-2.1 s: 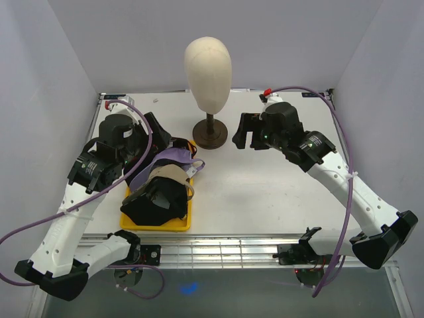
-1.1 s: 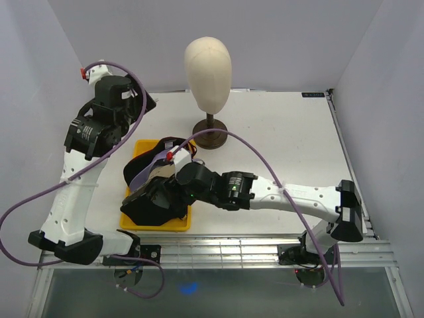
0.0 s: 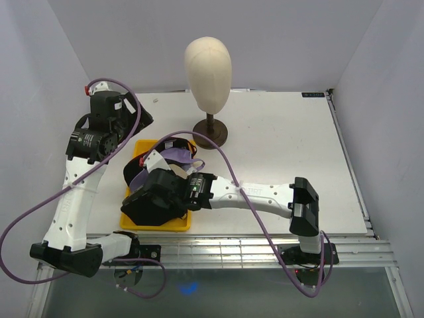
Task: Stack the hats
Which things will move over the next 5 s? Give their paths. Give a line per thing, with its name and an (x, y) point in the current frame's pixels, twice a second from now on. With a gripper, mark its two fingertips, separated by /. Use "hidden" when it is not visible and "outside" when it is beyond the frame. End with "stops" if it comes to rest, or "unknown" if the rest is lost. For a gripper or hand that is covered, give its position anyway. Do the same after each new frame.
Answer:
black cap with gold R logo: (156, 202) (155, 199) (168, 188) (187, 169) (203, 157) (211, 153) (219, 149) (219, 149) (219, 148) (215, 145) (212, 141)
robot's left gripper: (129, 130)/(149, 117) (133, 129)/(153, 116) (138, 122)/(158, 110) (154, 114)/(172, 105) (160, 112)/(175, 109) (180, 114)/(188, 122) (187, 118)/(188, 136) (189, 111)/(188, 132) (201, 110)/(197, 134) (203, 123)/(200, 137) (203, 130)/(203, 130)
robot's right gripper: (165, 189)/(166, 188) (157, 176)/(157, 176) (158, 172)/(158, 172) (195, 146)/(195, 146) (212, 135)/(212, 135) (223, 130)/(223, 130) (223, 128)/(223, 128) (222, 127)/(222, 127) (221, 128)/(221, 128) (215, 122)/(215, 122) (211, 112)/(212, 111)

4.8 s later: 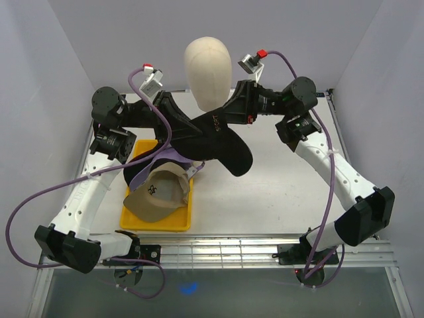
black cap with gold R logo: (212, 141) (211, 142) (211, 142) (213, 143) (213, 145) (214, 147) (215, 145) (219, 126) (245, 66) (230, 57) (214, 47)
robot's left gripper: (202, 132)/(202, 132) (204, 130)/(204, 130) (206, 130)/(206, 130) (210, 127)/(210, 127) (210, 129)/(210, 129) (210, 130)/(210, 130) (212, 128)/(212, 129) (171, 60)/(188, 67) (109, 52)/(125, 34) (120, 66)/(138, 49) (131, 73)/(150, 58)
robot's right gripper: (211, 119)/(210, 118) (236, 116)/(244, 111) (233, 143)/(238, 139) (225, 158)/(227, 155) (230, 163)/(232, 160) (231, 163)/(233, 161) (232, 166)/(232, 166) (235, 155)/(235, 155) (263, 74)/(263, 74) outside (212, 40)/(212, 40)

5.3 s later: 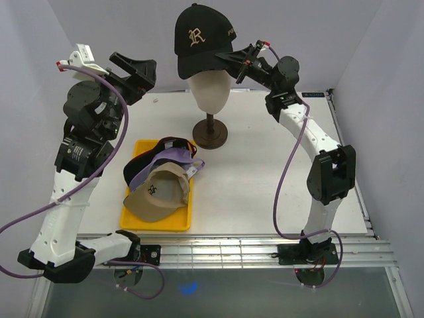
black cap with gold R logo: (204, 41) (211, 49) (212, 53) (209, 61) (208, 70) (210, 77) stops
robot's left gripper: (133, 76)/(153, 61) (136, 79)/(156, 65) (139, 83)/(158, 69) (141, 87)/(161, 74) (141, 88)/(161, 75) (142, 90)/(162, 77) (142, 92)/(163, 79) (144, 95)/(164, 82) (146, 96)/(166, 83) (149, 99)/(169, 87) (150, 100)/(170, 88)
robot's right gripper: (215, 55)/(215, 55) (226, 67)/(226, 67) (227, 69)/(226, 70) (227, 72)/(225, 75) (228, 86)/(227, 88) (232, 89)/(229, 94) (233, 94)/(230, 100) (233, 99)/(232, 101) (233, 103)/(232, 106) (231, 106)/(228, 111) (230, 105)/(226, 118)

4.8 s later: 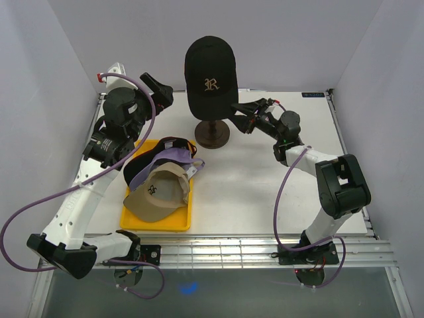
tan cap: (158, 193) (158, 193) (158, 193) (158, 193) (158, 193) (158, 193) (158, 193) (173, 179) (213, 160) (232, 137) (235, 125)
robot's left gripper: (149, 100)/(169, 88) (150, 101)/(171, 89) (147, 110)/(168, 100) (157, 152)/(170, 147) (153, 153)/(169, 147) (134, 124)/(151, 115) (132, 116)/(148, 106) (126, 111)/(142, 99) (143, 107)/(158, 97) (190, 128)/(198, 125) (189, 123)/(193, 136)
robot's right gripper: (230, 105)/(226, 115) (230, 104)/(226, 120) (237, 103)/(234, 119) (241, 128)/(248, 136) (193, 177)/(208, 171) (163, 176)/(178, 165) (170, 173)/(171, 171) (180, 159)/(180, 159) (202, 137)/(202, 137) (236, 105)/(236, 105) (230, 90)/(230, 90)

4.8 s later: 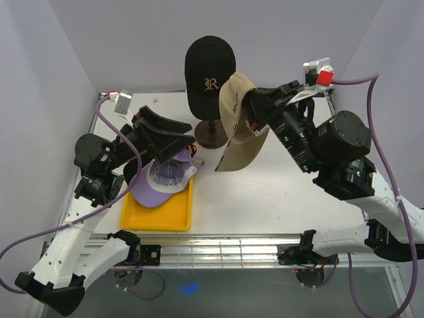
tan cap: (242, 123) (221, 127) (225, 128) (243, 130) (256, 131) (258, 131) (257, 131) (263, 133) (263, 131) (269, 142) (265, 145)
robot's left gripper: (191, 125)/(194, 135) (183, 121)/(190, 138) (182, 108)/(194, 124) (227, 116)/(244, 135) (234, 135)/(259, 154) (230, 131)/(254, 147) (237, 126)/(252, 137) (250, 141)/(251, 142) (249, 127)/(249, 127) (256, 138)/(256, 138) (254, 143)/(254, 143)
robot's right gripper: (238, 86)/(238, 86) (224, 93)/(224, 93) (228, 94)/(228, 94) (242, 97)/(242, 97) (261, 96)/(261, 96) (259, 99)/(259, 99) (259, 99)/(259, 99) (261, 98)/(261, 98) (272, 105)/(301, 104) (277, 118)/(302, 119) (262, 123)/(279, 128)

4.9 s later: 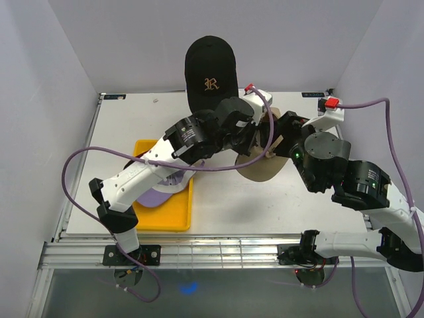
tan cap: (266, 146) (262, 137) (265, 137) (268, 136) (271, 138) (273, 137) (276, 135) (275, 132) (258, 129) (258, 129) (278, 124)
robot's left gripper: (254, 142)/(254, 142) (249, 132)/(249, 132) (254, 133)/(254, 133) (254, 132)/(254, 132) (255, 133)/(255, 133) (258, 135)/(258, 135) (260, 132)/(260, 132) (260, 127)/(264, 128) (253, 116)/(268, 119) (236, 92)/(252, 93) (206, 83)/(221, 82)
robot's right gripper: (261, 123)/(280, 127) (256, 134)/(269, 137) (248, 145)/(265, 143) (233, 160)/(253, 154) (237, 160)/(255, 156) (244, 156)/(254, 154) (250, 153)/(251, 153) (255, 151)/(255, 151) (259, 152)/(259, 152) (273, 151)/(273, 151) (296, 143)/(296, 143)

